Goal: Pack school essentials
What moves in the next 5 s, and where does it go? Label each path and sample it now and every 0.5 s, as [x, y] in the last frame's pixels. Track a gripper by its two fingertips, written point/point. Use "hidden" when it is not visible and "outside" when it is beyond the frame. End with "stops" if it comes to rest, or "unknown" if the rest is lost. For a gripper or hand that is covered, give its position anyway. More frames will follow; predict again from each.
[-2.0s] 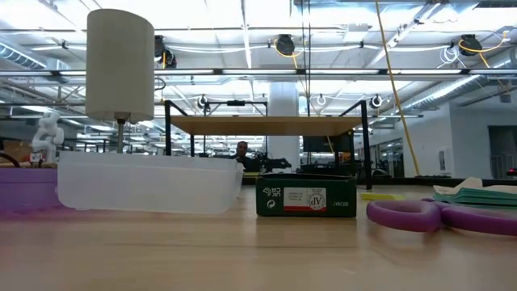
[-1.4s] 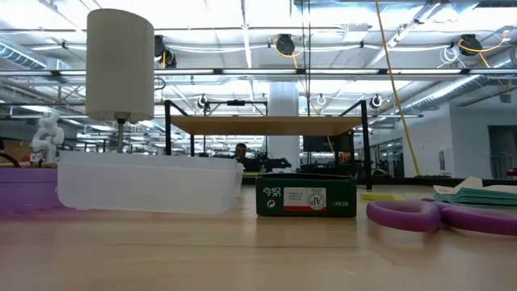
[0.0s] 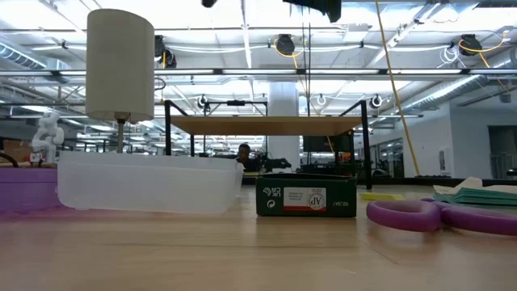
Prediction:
orange pencil with pink eraser: hidden hidden [188, 21] [181, 78] [185, 120] [188, 143] [181, 196] [179, 204] stops
robot's left gripper: outside outside [216, 9]/[216, 6] [199, 75]/[200, 72] [213, 95]/[214, 92] [208, 130]/[211, 124] [203, 130]/[212, 109] [199, 71]/[203, 46] [190, 21]/[192, 4] [183, 5]/outside outside
robot's right gripper: outside/[285, 6] outside/[292, 17] outside/[293, 15] outside/[295, 15] outside/[298, 24] outside/[300, 27] outside/[300, 24] outside/[315, 33] outside/[392, 35] [387, 6]/[413, 40] [373, 27]/[407, 59]

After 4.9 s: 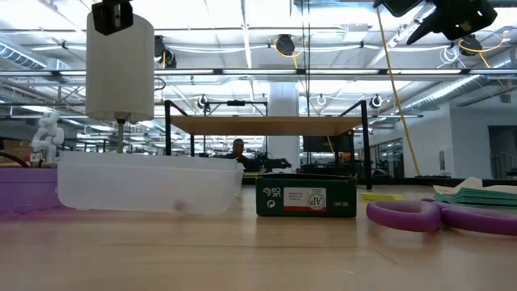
robot's left gripper: outside [157, 6]/outside [149, 12]/outside [153, 19]/[155, 0] [157, 21]/[160, 2] [157, 21]/[159, 2] [155, 20]/[158, 1] [153, 24]/[156, 5] stops
robot's right gripper: [377, 19]/[408, 52] [353, 56]/[392, 85] [359, 137]/[393, 150] [361, 151]/[376, 155] [333, 160]/[354, 168] [359, 184]/[382, 186] [370, 206]/[400, 206] [366, 204]/[384, 202] [373, 210]/[385, 209] [383, 223]/[390, 221] [383, 221]/[388, 220]

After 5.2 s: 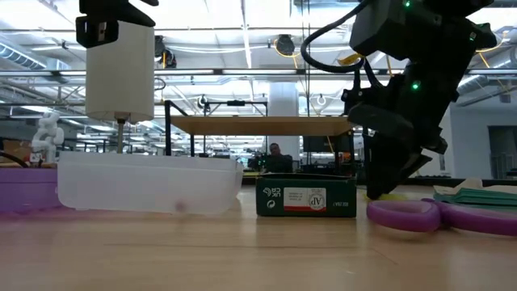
yellow highlighter: [385, 196] [383, 194] [374, 179] [363, 155] [359, 137] [341, 102] [294, 55] [290, 58] [286, 62] stops
robot's left gripper: [154, 24]/[156, 6] [155, 26]/[159, 8] [151, 32]/[154, 15] [150, 34]/[153, 17] [150, 34]/[154, 17] [160, 27]/[169, 5] [215, 29]/outside [244, 70]/[270, 35] [258, 79]/[280, 46] [262, 81]/[281, 48] [266, 89]/[285, 55]
robot's right gripper: [376, 210]/[380, 209] [371, 207]/[375, 207] [356, 186]/[360, 188] [350, 160]/[353, 163] [348, 143]/[351, 147] [321, 102]/[323, 109] [287, 62]/[289, 71] [285, 64]/[287, 72] [279, 68]/[281, 74] stops

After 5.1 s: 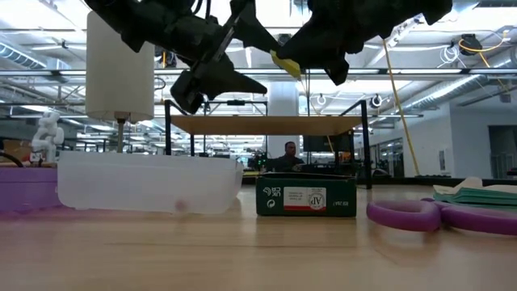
yellow highlighter: [286, 64] [285, 62] [281, 56] [269, 39] [257, 22] [235, 5] hidden [174, 91] [146, 124] [131, 153] [143, 160]
robot's left gripper: [266, 90]/[286, 55] [275, 74]/[291, 38] [276, 71]/[288, 44] [282, 57]/[283, 55] [278, 30]/[278, 28] [231, 1]/outside outside [176, 67]/[175, 65] [138, 134]/[136, 131] [128, 152]/[126, 149] [139, 165]/[133, 159]
robot's right gripper: [278, 67]/[279, 73] [277, 64]/[278, 70] [277, 64]/[278, 70] [277, 63]/[278, 72] [283, 25]/[288, 69] outside/[313, 48] [311, 2]/[321, 53] [315, 14]/[330, 64] [319, 13]/[332, 64] [322, 18]/[334, 67] [322, 17]/[334, 67]

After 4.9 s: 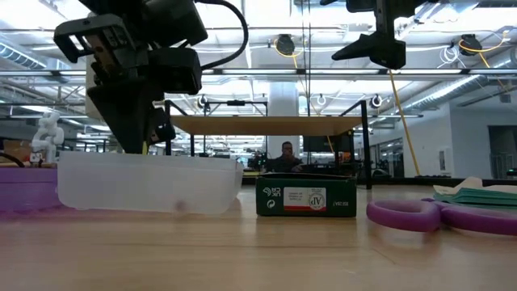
yellow highlighter: [141, 162] [152, 150] [164, 118] [172, 18] [139, 10] [161, 59] [183, 108] [173, 87] [179, 93] [187, 96] [191, 100]
robot's left gripper: [136, 162]/[133, 158] [156, 152]/[150, 139] [168, 117]/[166, 93] [174, 20]/outside outside [162, 76]/[158, 65] [193, 112]/[180, 100] [171, 88]/[157, 54] [183, 94]/[167, 66] [193, 97]/[180, 72] [192, 104]/[179, 80]
robot's right gripper: [322, 17]/[334, 67] [325, 26]/[340, 74] [333, 29]/[349, 78] [333, 23]/[357, 74] [347, 12]/[381, 63] [337, 15]/[370, 65] [279, 69]/[310, 113] [218, 35]/[233, 92] [211, 61]/[220, 114] [209, 78]/[223, 121] [177, 85]/[195, 130]

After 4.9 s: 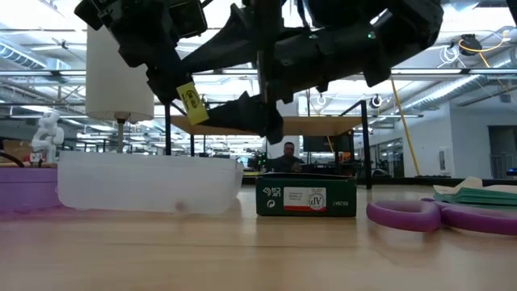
purple-handled scissors: [446, 215] [446, 215] [446, 215] [446, 215] [446, 215] [446, 215] [446, 215] [446, 215] [446, 215] [451, 215] [457, 214]
robot's left gripper: [194, 101]/[181, 76] [181, 132]/[169, 115] [186, 85]/[178, 57] [137, 49]/[132, 12] [76, 23]/outside [59, 23]/outside [70, 26]/outside [73, 26]/outside [76, 26]/outside [79, 28]/outside [86, 32]/outside
robot's right gripper: [179, 87]/[197, 130] [178, 84]/[196, 135] [234, 60]/[250, 115] [325, 67]/[377, 112] [439, 117]/outside [486, 174]/outside [476, 204]/outside [461, 196]/[506, 211] [402, 180]/[455, 204] [475, 230]/outside [504, 257]/outside

